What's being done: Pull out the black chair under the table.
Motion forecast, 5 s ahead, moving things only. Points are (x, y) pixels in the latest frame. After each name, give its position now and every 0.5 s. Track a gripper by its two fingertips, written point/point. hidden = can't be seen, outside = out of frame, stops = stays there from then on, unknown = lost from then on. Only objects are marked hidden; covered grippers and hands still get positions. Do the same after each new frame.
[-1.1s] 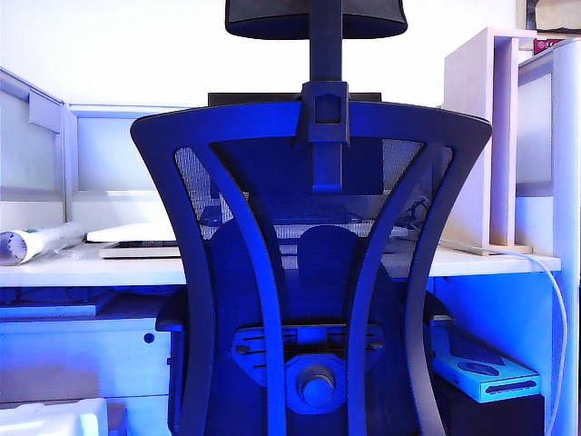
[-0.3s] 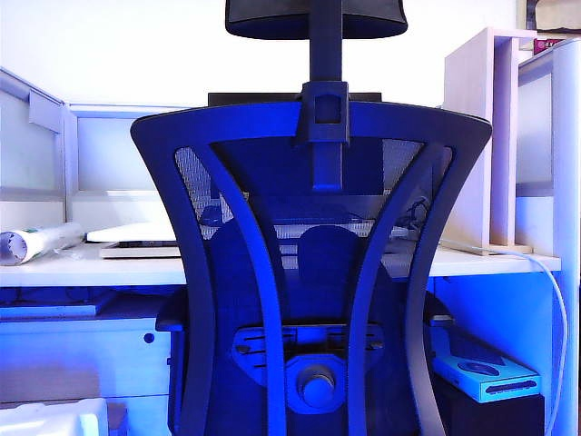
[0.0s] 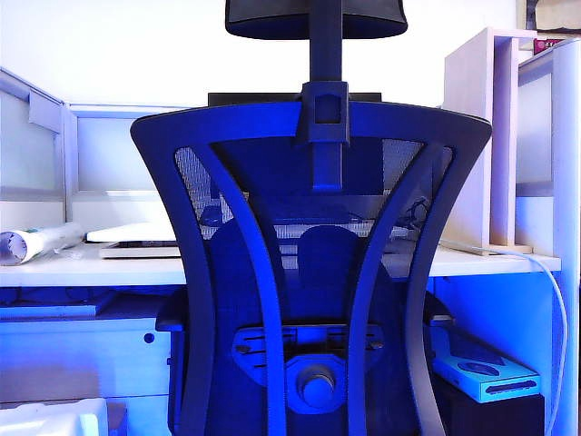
black mesh office chair: (311, 238) (311, 238) (311, 238) (311, 238) (311, 238) (311, 238) (311, 238) (312, 239) (318, 243) (330, 247) (342, 250)
robot's right gripper: outside outside outside outside outside/(405, 5) outside/(338, 28) (299, 23)/(320, 40) (297, 18)/(315, 32) outside/(324, 6) outside outside

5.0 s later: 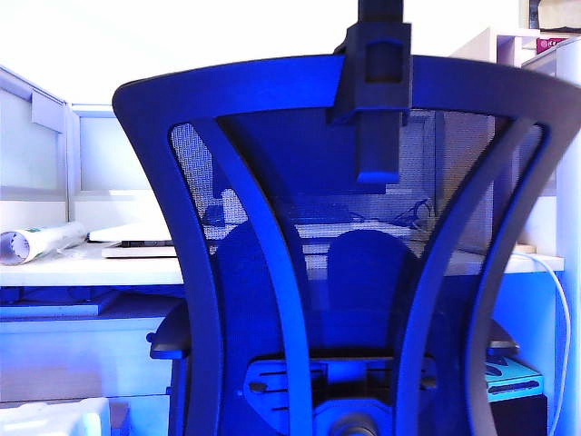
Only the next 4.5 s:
black mesh office chair: (342, 250) (352, 253) stops

